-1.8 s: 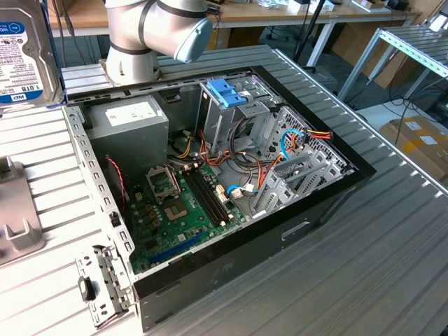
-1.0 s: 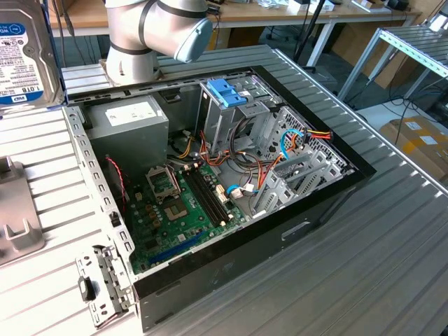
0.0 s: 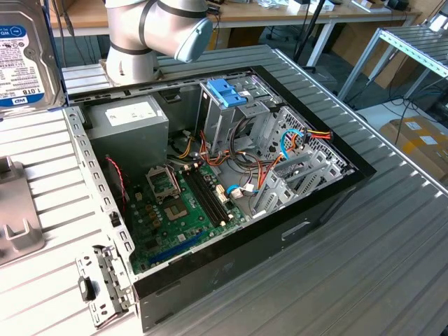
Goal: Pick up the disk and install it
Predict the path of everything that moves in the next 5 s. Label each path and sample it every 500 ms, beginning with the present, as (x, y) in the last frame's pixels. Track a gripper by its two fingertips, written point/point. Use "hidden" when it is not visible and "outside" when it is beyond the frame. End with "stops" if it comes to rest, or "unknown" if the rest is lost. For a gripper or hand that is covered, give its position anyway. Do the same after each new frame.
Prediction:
hard disk in blue caddy: (5, 54) (5, 55) (6, 56) (6, 57) (6, 58) (6, 60) (7, 61) (7, 62) (8, 64) stops

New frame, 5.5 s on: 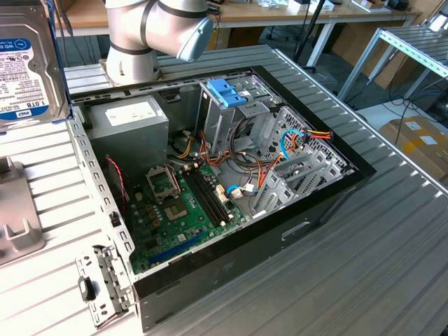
hard disk in blue caddy: (9, 67) (9, 68) (10, 69) (10, 70) (10, 71) (11, 72) (12, 73) (14, 73) stops

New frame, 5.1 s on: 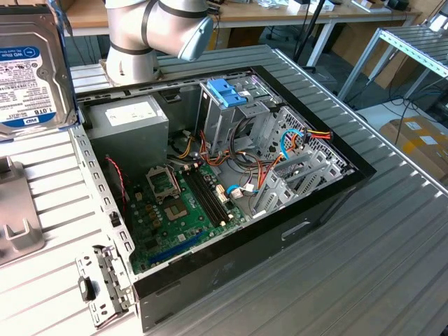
hard disk in blue caddy: (16, 76) (17, 76) (19, 77) (20, 77) (22, 78) (27, 82) (29, 84) (31, 86) (32, 88) (33, 89) (35, 91)

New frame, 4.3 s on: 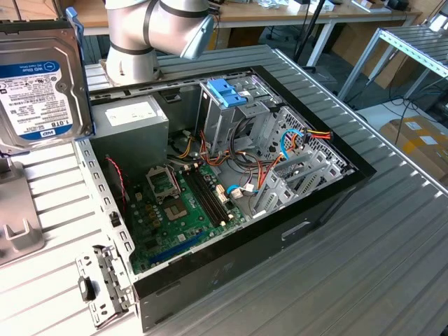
hard disk in blue caddy: (32, 89) (34, 90) (36, 91) (39, 92) (41, 93) (44, 94) (47, 94) (50, 94) (54, 94) (57, 94) (60, 95)
gripper: outside outside outside outside outside/(0, 86) outside/(5, 87) (4, 70)/(9, 87) (8, 70)/(13, 87) (13, 70)/(19, 87) (17, 71)/(24, 87) (21, 71)/(27, 87)

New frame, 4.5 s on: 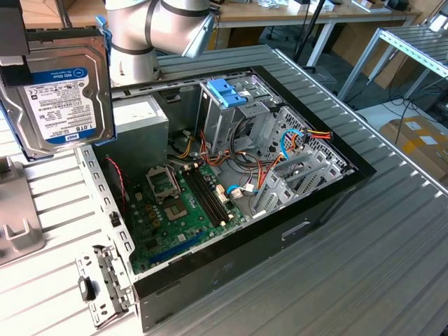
hard disk in blue caddy: (57, 94) (60, 95) (63, 95) (66, 95) (69, 95) (71, 96) (73, 96) (75, 97) (78, 97) (80, 98) (81, 99)
gripper: (17, 71)/(24, 87) (21, 71)/(27, 87) (24, 71)/(31, 88) (28, 71)/(34, 88) (32, 72)/(39, 88) (35, 72)/(42, 89) (38, 73)/(44, 90) (41, 74)/(48, 90) (43, 75)/(50, 91) (46, 75)/(53, 92) (47, 76)/(55, 93)

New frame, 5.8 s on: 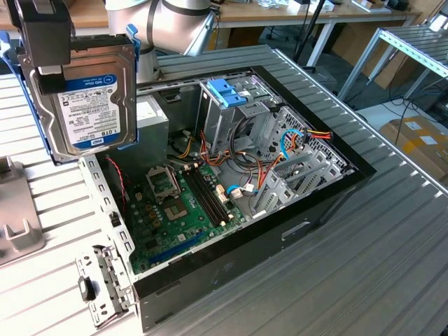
hard disk in blue caddy: (84, 100) (86, 101) (87, 103) (89, 103) (90, 104) (92, 106) (93, 107) (94, 108) (96, 109) stops
gripper: (50, 77)/(58, 94) (52, 78)/(60, 95) (55, 80)/(62, 96) (56, 81)/(64, 98) (58, 82)/(66, 99) (59, 84)/(67, 100) (61, 85)/(69, 102) (63, 86)/(71, 103) (64, 87)/(72, 104) stops

